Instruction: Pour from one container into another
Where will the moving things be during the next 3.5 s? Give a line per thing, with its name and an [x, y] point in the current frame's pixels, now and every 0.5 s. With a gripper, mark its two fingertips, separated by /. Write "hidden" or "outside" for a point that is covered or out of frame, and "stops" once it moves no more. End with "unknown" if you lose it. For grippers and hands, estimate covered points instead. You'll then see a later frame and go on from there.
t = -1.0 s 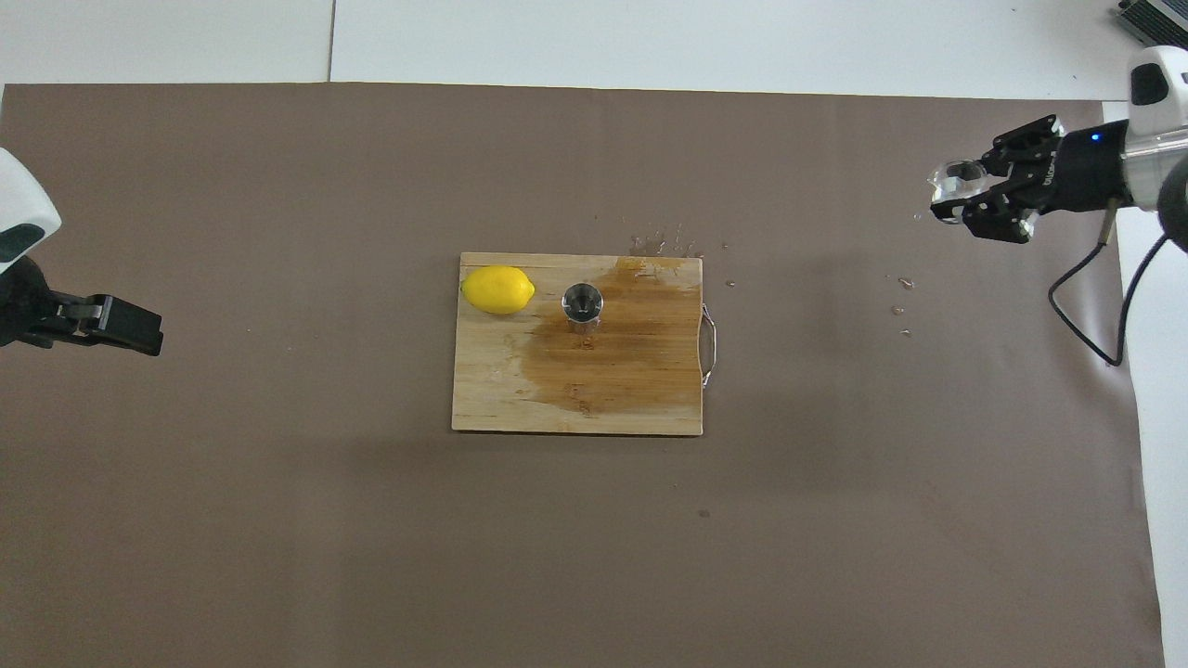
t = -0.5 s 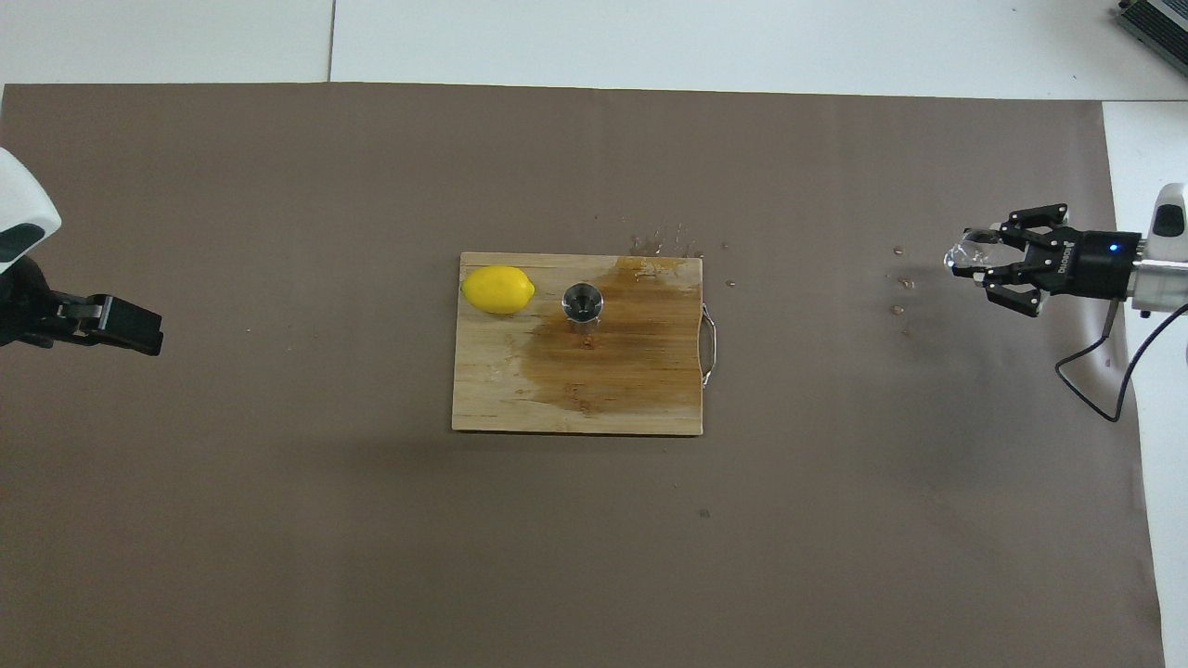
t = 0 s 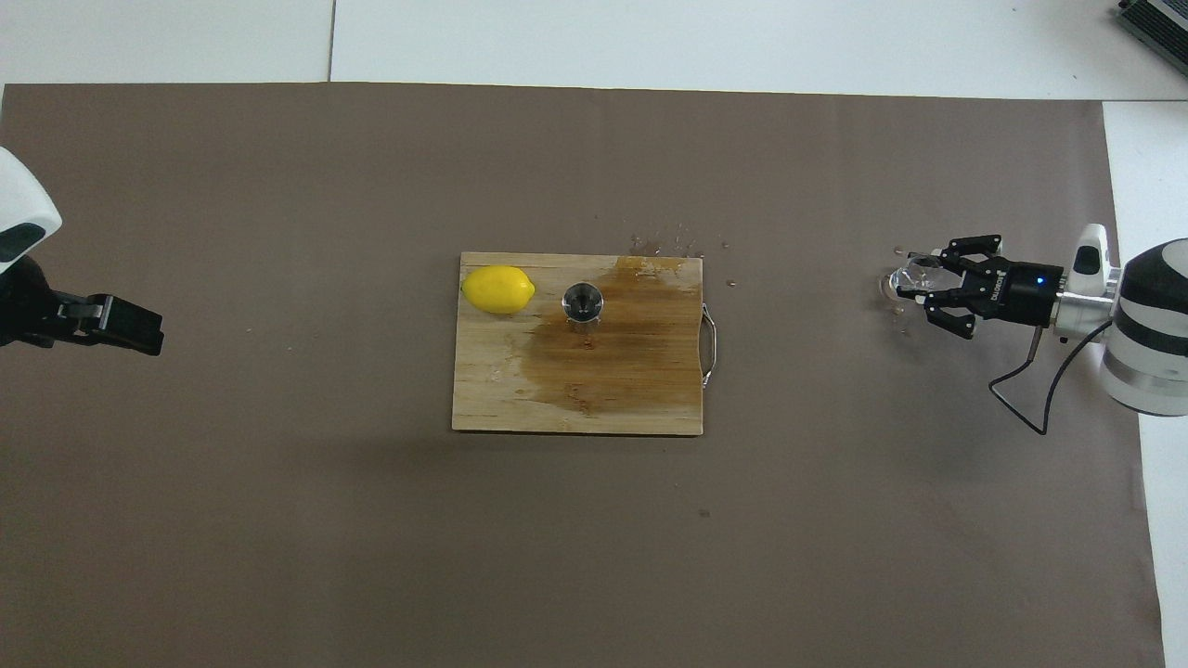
robot's right gripper: [904, 261]/[894, 289] [923, 249]/[903, 305] [996, 187]/[956, 238] [1067, 191]/[1002, 214] [1083, 216]/[996, 216] outside/[1125, 263] outside/[1102, 295] outside/[1113, 301]

